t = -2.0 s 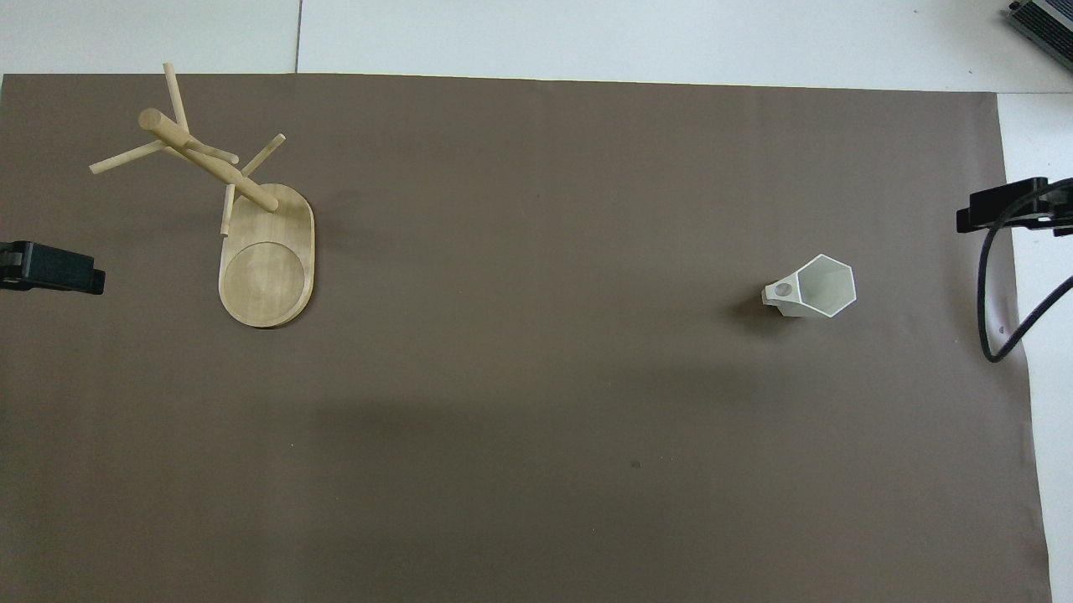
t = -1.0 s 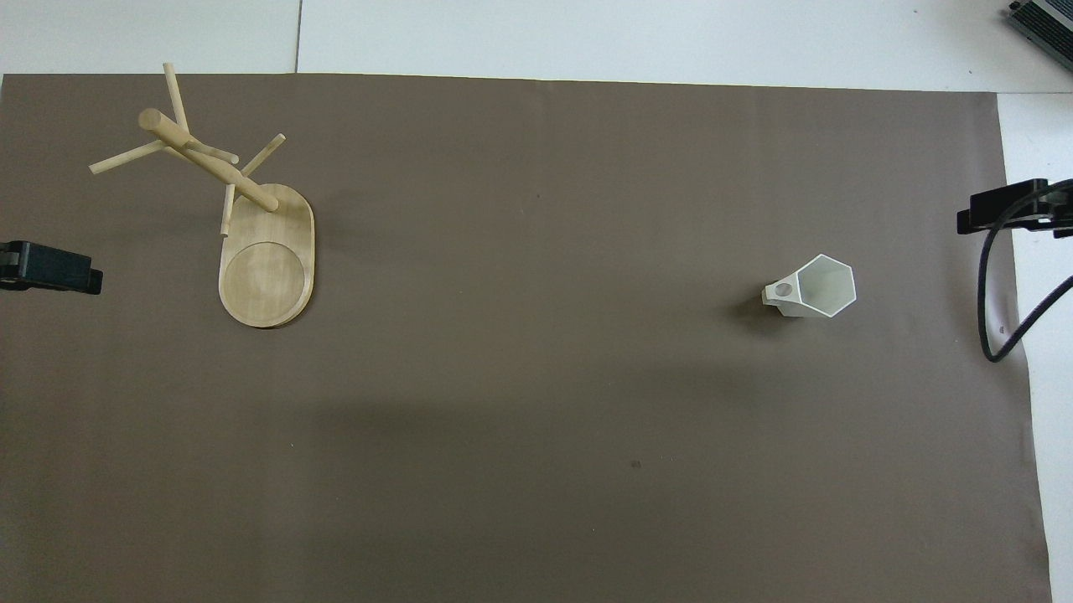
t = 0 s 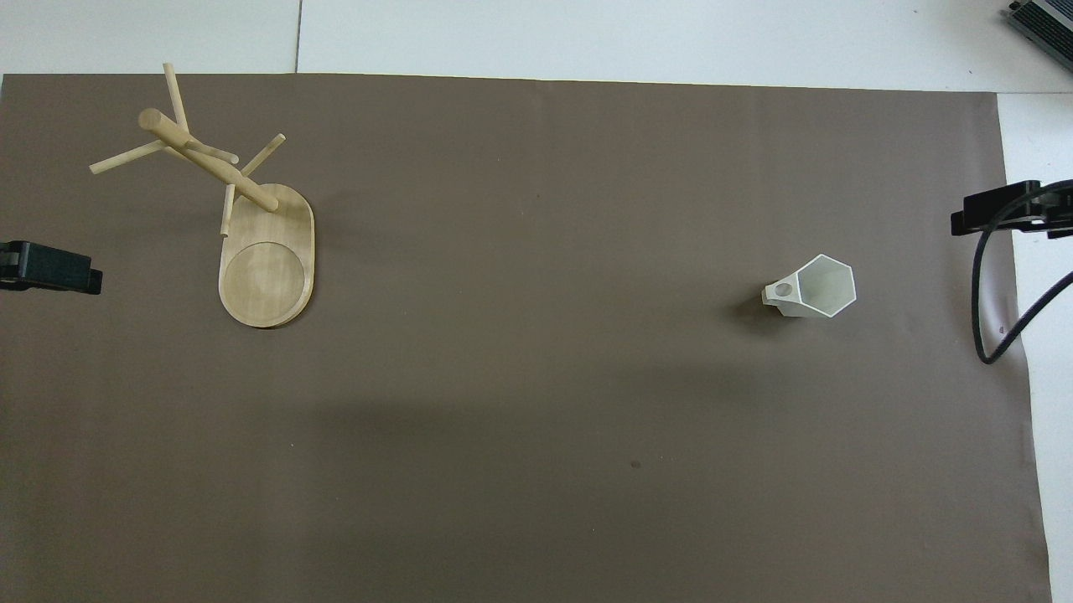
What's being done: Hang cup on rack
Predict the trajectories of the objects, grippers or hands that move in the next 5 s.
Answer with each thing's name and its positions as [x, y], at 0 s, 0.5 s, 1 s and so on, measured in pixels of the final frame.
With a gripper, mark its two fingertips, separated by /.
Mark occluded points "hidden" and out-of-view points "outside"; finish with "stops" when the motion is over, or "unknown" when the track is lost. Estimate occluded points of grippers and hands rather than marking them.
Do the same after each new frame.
robot's right gripper: [1049, 228]/[959, 224] [1046, 246]/[956, 242] [1044, 249]/[955, 246] [1041, 252]/[952, 249] [1041, 252]/[952, 250] [985, 256]/[906, 253] [920, 261]/[852, 261] [891, 268]/[829, 269] [883, 277]/[822, 284] [878, 280]/[818, 287] [874, 285]/[817, 290]

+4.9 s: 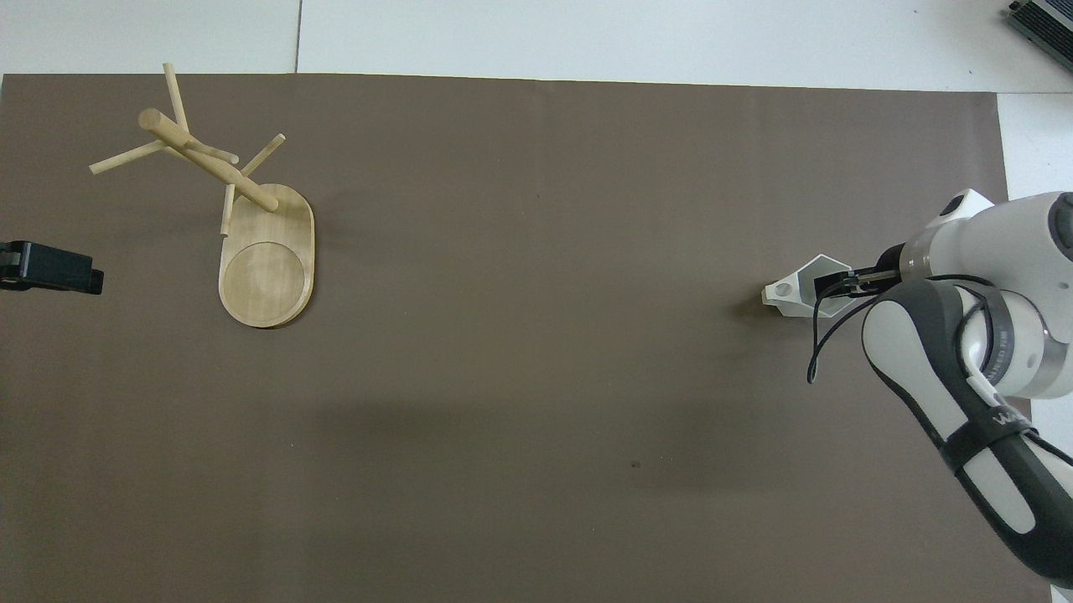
white hexagonal cup: [811, 288] [811, 288] [811, 288] [811, 284] [747, 255] [577, 230] [425, 261] [344, 289] [324, 293] stops
robot's left gripper: [82, 281]/outside [83, 281]/outside [84, 286]/outside [84, 289]/outside [113, 285]/[28, 335] [107, 302]/[41, 369] [152, 300]/[120, 388] [192, 267]/[189, 363] [201, 253]/[205, 351] [233, 238]/[242, 337] [267, 235]/[277, 333]
robot's right gripper: [874, 285]/[817, 290] [854, 288]/[828, 289] [844, 286]/[836, 286] [841, 284]/[839, 284] [785, 255]/[782, 255] [613, 237]/[611, 237] [471, 271]/[468, 270] [392, 304]/[389, 303] [380, 302]/[376, 301] stops

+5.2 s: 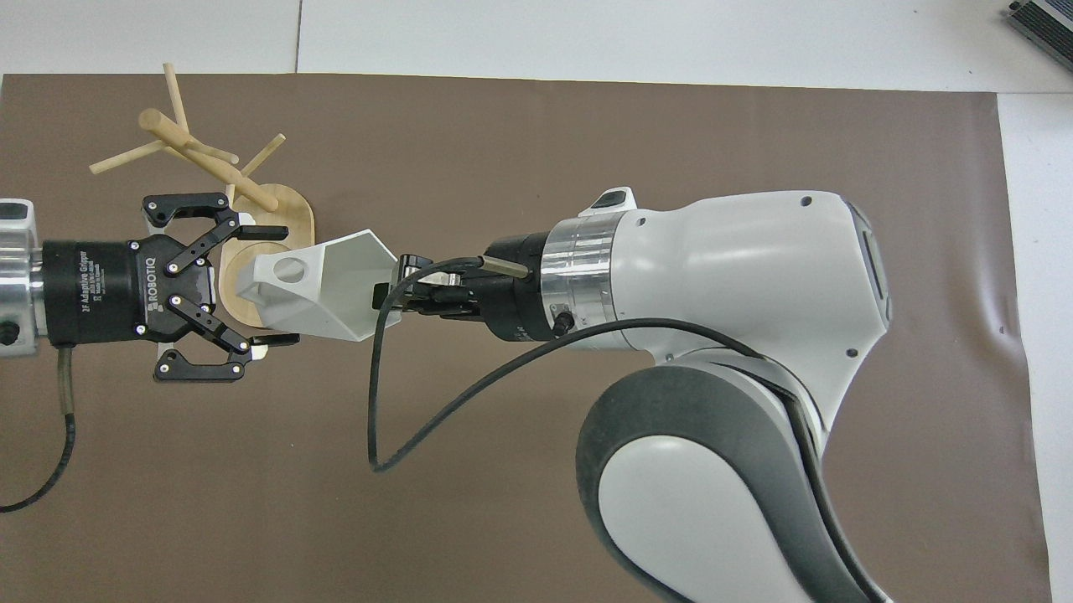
white hexagonal cup: [324, 288] [318, 286] [308, 280] [308, 280] [303, 283] [294, 282] [288, 283] [283, 263] [288, 230] [298, 204] [277, 179]
robot's left gripper: [277, 234]/[287, 332] [283, 235]/[293, 333] [299, 251]/[306, 322] [298, 252]/[305, 322] [295, 256]/[302, 326] [285, 256]/[292, 325] [277, 258]/[284, 325] [249, 262]/[266, 318] [261, 247]/[295, 285] [278, 228]/[316, 255] [257, 209]/[299, 226]
robot's right gripper: [382, 298]/[378, 297] [376, 296]/[372, 295] [368, 288]/[365, 287] [367, 289]/[364, 288] [365, 293]/[361, 292] [386, 298]/[341, 283] [426, 288]/[352, 258] [661, 234]/[595, 211] [884, 244]/[807, 231] [1023, 247]/[939, 232] [1057, 256]/[968, 240]

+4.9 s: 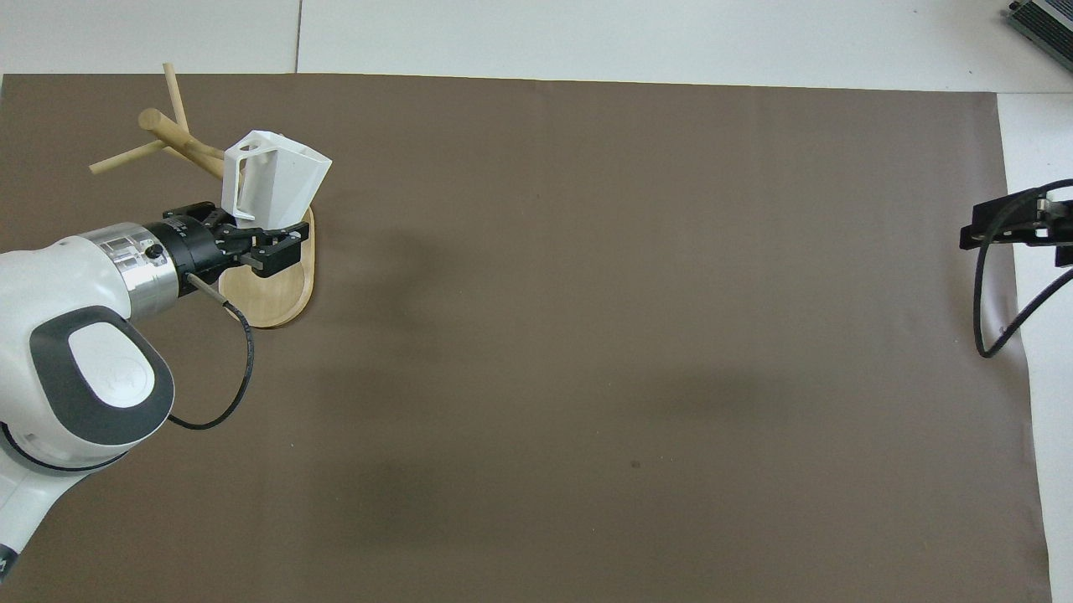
white hexagonal cup: [277, 179] [280, 178] [276, 176] [268, 171] [258, 169] [243, 167] stops
robot's left gripper: [260, 211]/[301, 228] [264, 208]/[305, 222] [261, 207]/[303, 220] [254, 202]/[296, 213] [244, 201]/[287, 212] [228, 200]/[271, 209] [221, 198]/[264, 206] [206, 197]/[266, 208] [218, 208]/[275, 224] [180, 216]/[239, 258] [158, 218]/[196, 294]

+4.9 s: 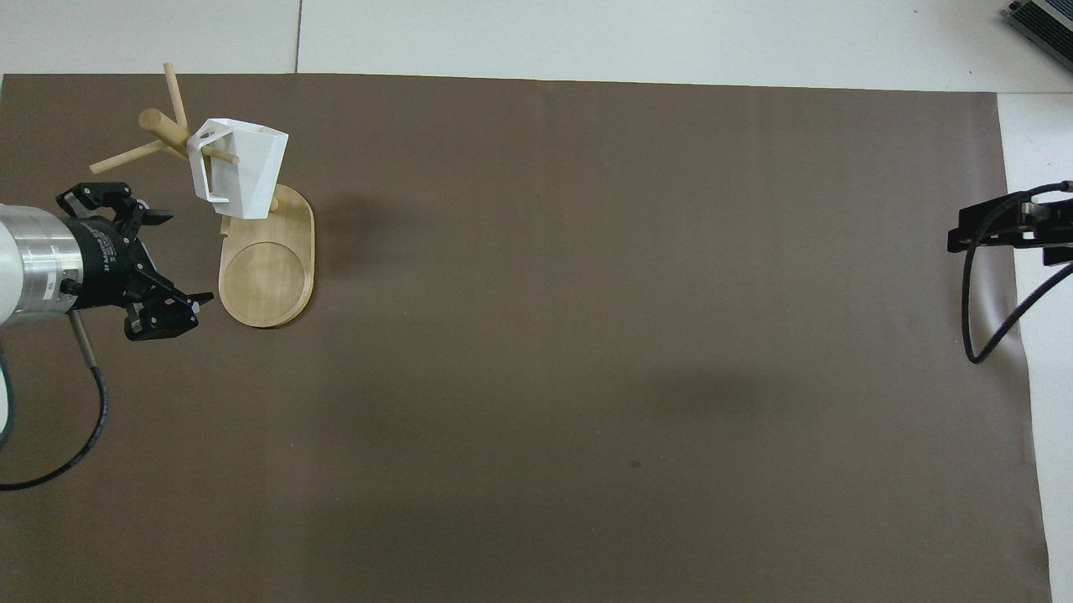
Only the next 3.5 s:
robot's left gripper: [156, 219]/[200, 291] [156, 226]/[140, 309] [111, 239]/[48, 297] [90, 280]/outside [78, 278]/outside [87, 289]/outside stops

